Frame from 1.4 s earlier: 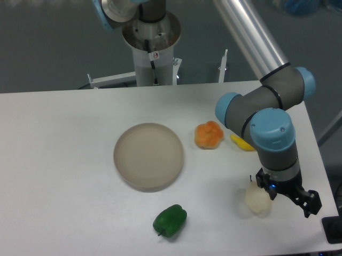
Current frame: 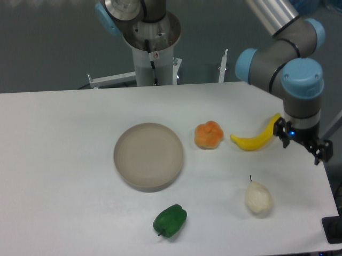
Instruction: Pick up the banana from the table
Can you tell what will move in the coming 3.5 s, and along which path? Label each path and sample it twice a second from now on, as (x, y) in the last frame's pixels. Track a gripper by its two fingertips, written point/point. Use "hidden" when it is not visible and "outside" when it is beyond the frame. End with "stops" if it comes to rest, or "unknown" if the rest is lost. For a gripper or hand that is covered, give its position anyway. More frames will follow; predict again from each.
yellow banana: (259, 139) (259, 139) (259, 139) (258, 139) (258, 140) (258, 140) (272, 149) (278, 164)
gripper: (318, 163)/(289, 148) (289, 138)/(266, 123) (278, 141)/(255, 127) (276, 145)/(254, 130) (272, 144)/(251, 129) (268, 139)/(262, 135) (286, 147)/(279, 142) (293, 167)/(285, 162)

